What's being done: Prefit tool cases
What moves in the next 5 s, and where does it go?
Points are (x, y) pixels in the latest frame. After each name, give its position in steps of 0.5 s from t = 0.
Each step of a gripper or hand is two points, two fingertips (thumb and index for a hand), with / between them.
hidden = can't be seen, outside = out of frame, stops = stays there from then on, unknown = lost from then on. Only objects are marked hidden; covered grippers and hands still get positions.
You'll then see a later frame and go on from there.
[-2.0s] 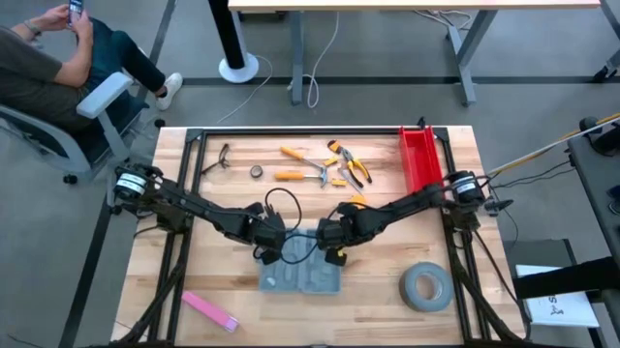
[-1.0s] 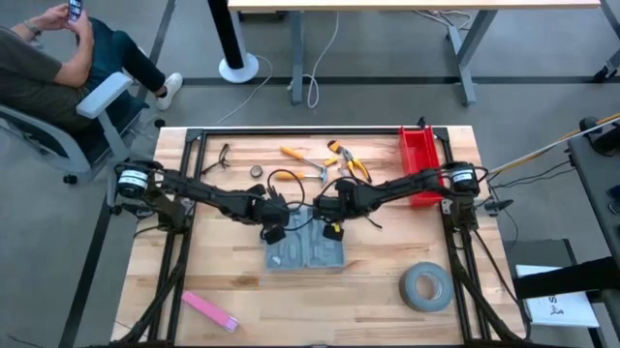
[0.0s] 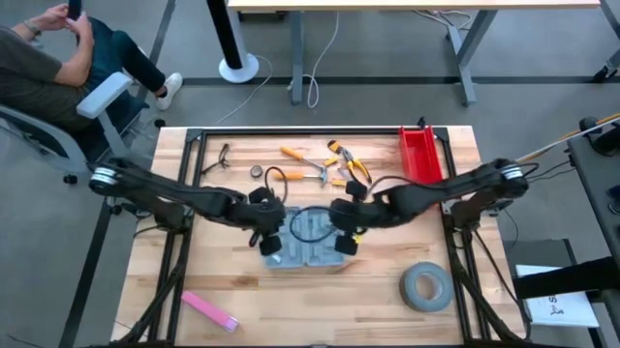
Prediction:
robot's left gripper: (283, 222)/(283, 225) (283, 227)/(283, 230) (278, 233)/(277, 236) (272, 205)/(273, 208) (277, 182)/(278, 184) (284, 171)/(285, 172) (288, 170)/(292, 176) (289, 176)/(296, 184) (299, 172)/(307, 180) (300, 181)/(307, 189) (294, 180)/(300, 187)
robot's right gripper: (332, 218)/(332, 218) (345, 228)/(345, 228) (354, 233)/(354, 233) (354, 222)/(354, 222) (354, 206)/(354, 206) (352, 189)/(352, 189) (341, 193)/(344, 186) (340, 200)/(345, 189) (341, 193)/(346, 181) (343, 201)/(347, 190) (342, 197)/(347, 186)

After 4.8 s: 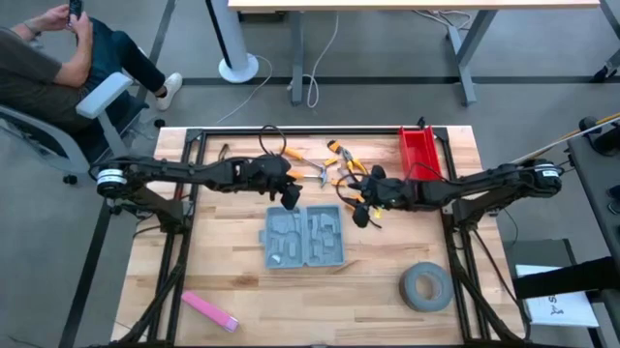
hand on the right: (72, 15)/(84, 12) (69, 19)/(83, 12) (68, 21)/(83, 11) (68, 21)/(83, 11) (68, 21)/(83, 11) (68, 21)/(83, 11) (68, 21)/(83, 11) (68, 19)/(83, 11) (70, 11)/(82, 8) (73, 2)/(80, 3) outside
robot's left gripper: (296, 180)/(302, 188) (289, 179)/(296, 186) (293, 165)/(300, 171) (298, 159)/(303, 166) (293, 168)/(297, 176) (287, 175)/(290, 183) (287, 171)/(289, 180) (285, 171)/(288, 182) (287, 170)/(290, 182) (287, 173)/(289, 181) (286, 180)/(286, 181)
robot's right gripper: (342, 197)/(347, 187) (343, 196)/(348, 185) (341, 193)/(346, 182) (342, 185)/(347, 174) (343, 188)/(347, 177) stops

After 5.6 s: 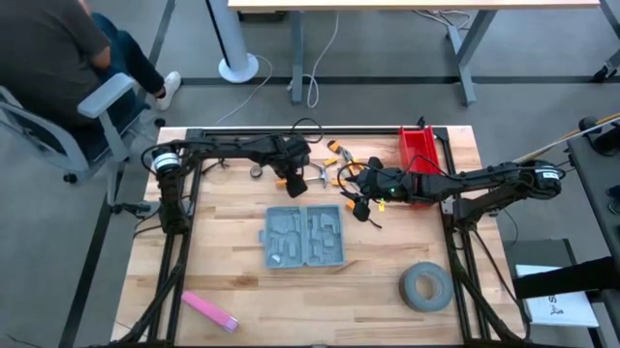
orange-handled hammer: (301, 179) (301, 180) (300, 181) (300, 182) (303, 185) (310, 197) (319, 207) (321, 214) (318, 216) (311, 228) (308, 233)
robot's left gripper: (294, 175)/(298, 183) (293, 178)/(298, 187) (295, 184)/(297, 188) (292, 185)/(294, 189) (296, 187)/(298, 191) (302, 198)/(304, 203) (312, 208)/(314, 212) (315, 218)/(317, 223) (311, 219)/(314, 223) (308, 231)/(311, 234) (303, 235)/(307, 237)
robot's right gripper: (341, 192)/(345, 180) (341, 192)/(345, 180) (341, 192)/(345, 180) (341, 192)/(345, 180) (341, 192)/(345, 180) (344, 191)/(348, 180) (357, 190)/(361, 178) (358, 206)/(360, 194) stops

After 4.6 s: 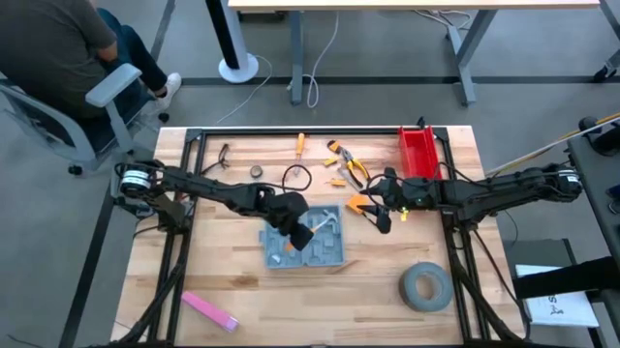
orange-handled hammer: (310, 231) (308, 233) (308, 233) (315, 235) (320, 237) (320, 237) (319, 235) (319, 234) (321, 235) (323, 237) (326, 239)
robot's left gripper: (305, 234)/(308, 237) (303, 235)/(307, 237) (304, 233)/(309, 232) (318, 242)/(323, 242) (321, 236)/(326, 236) (316, 239)/(321, 239) (315, 237)/(321, 236) (316, 235)/(321, 234) (319, 240)/(324, 239) (322, 242)/(329, 242) (322, 242)/(329, 242)

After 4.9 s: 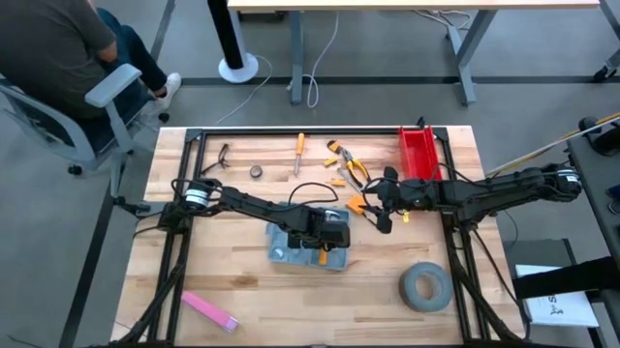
robot's left gripper: (321, 242)/(330, 242) (323, 242)/(330, 242) (321, 238)/(334, 239) (327, 234)/(334, 235) (333, 238)/(334, 238) (330, 243)/(330, 243) (337, 242)/(338, 242) (329, 233)/(329, 233) (328, 240)/(328, 240) (329, 219)/(329, 219) (329, 214)/(329, 214)
robot's right gripper: (359, 205)/(361, 193) (359, 205)/(361, 193) (359, 207)/(361, 194) (359, 206)/(361, 194) (362, 200)/(365, 187) (367, 197)/(370, 185) stops

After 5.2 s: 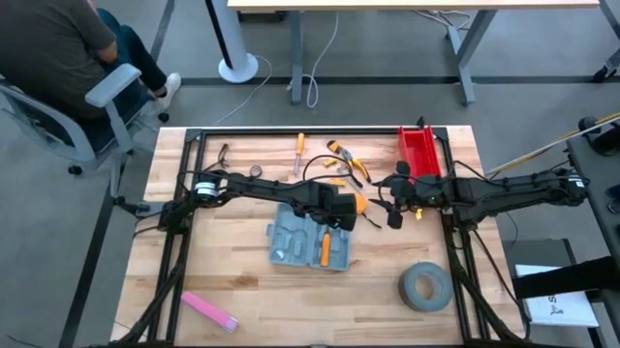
robot's left gripper: (330, 218)/(330, 218) (333, 241)/(333, 241) (330, 237)/(330, 237) (331, 224)/(332, 224) (335, 211)/(341, 213) (331, 177)/(337, 179) (332, 170)/(336, 173) (346, 187)/(351, 190) (338, 175)/(344, 178) (321, 159)/(326, 161) (322, 157)/(326, 160)
robot's right gripper: (370, 199)/(372, 186) (373, 198)/(376, 186) (375, 197)/(377, 185) (376, 197)/(379, 184) (380, 197)/(383, 184) (380, 198)/(382, 185) (379, 197)/(381, 185) (379, 198)/(381, 185) (378, 198)/(381, 186) (378, 198)/(381, 186) (378, 190)/(382, 177)

